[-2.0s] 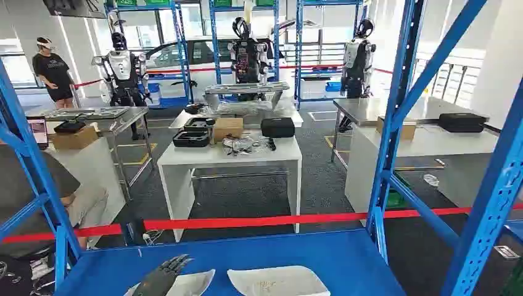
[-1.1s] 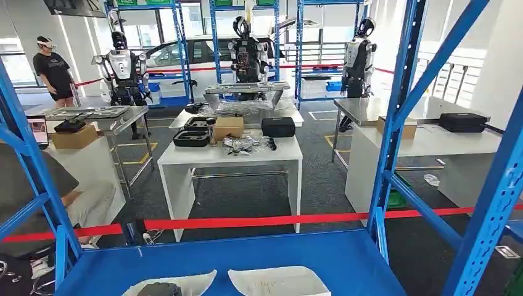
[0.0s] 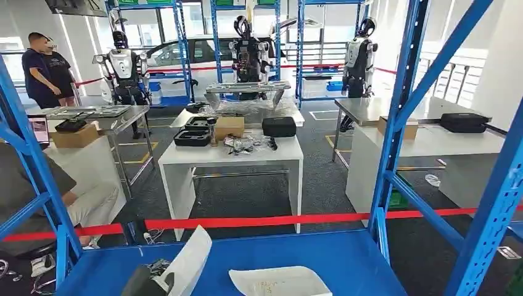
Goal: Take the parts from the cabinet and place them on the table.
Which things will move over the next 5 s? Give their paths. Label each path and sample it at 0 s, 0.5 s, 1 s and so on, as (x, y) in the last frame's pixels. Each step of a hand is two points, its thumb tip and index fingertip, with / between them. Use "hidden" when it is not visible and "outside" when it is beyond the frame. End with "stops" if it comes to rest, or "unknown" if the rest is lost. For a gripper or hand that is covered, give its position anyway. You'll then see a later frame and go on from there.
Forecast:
white curved plastic part: (178, 273) (168, 260) (160, 271) (153, 280) (152, 282) (152, 285) (153, 288) (153, 289) (162, 288) stops
left robot hand: (172, 274)/(168, 263) (135, 268)/(133, 254) outside outside outside outside outside outside outside outside outside

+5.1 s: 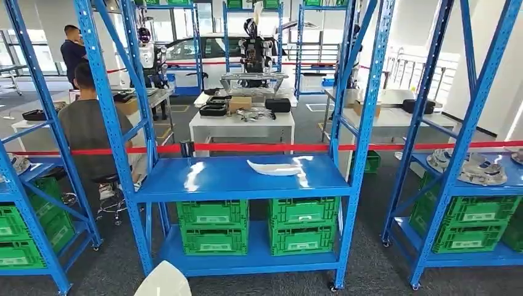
white curved plastic part: (163, 291) (163, 291) (159, 291) (145, 292) (147, 293) (156, 292) (148, 291) (132, 290) (123, 290) (119, 290) (116, 290)

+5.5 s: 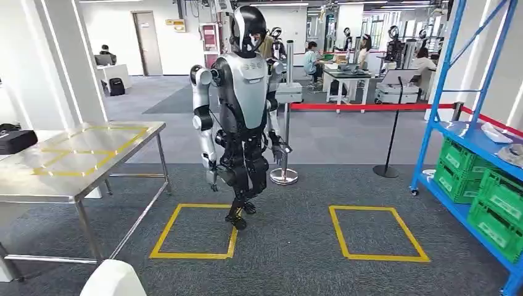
white curved plastic part: (113, 290) (97, 289) (84, 285) (72, 275) (34, 281) (33, 282) (34, 280) (39, 278) stops

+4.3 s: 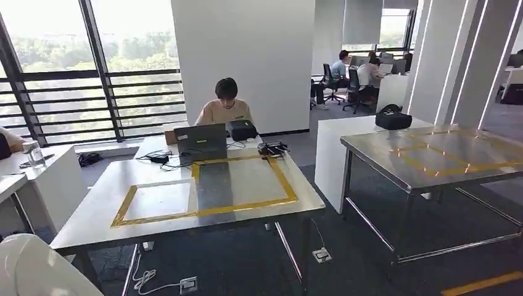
white curved plastic part: (39, 280) (43, 280) (41, 281) (45, 280) (45, 280) (55, 270) (66, 261) (108, 270) (156, 293) (143, 292) (143, 284)
left robot hand: outside outside outside outside outside outside outside (96, 272)/(86, 262) (135, 295)/(123, 277) outside outside

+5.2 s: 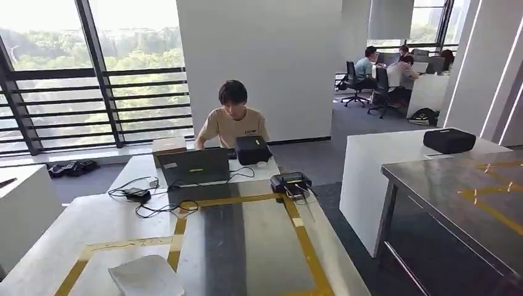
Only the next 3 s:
white curved plastic part: (146, 279) (160, 260) (167, 241) (180, 224) (183, 211) (194, 197) (206, 183)

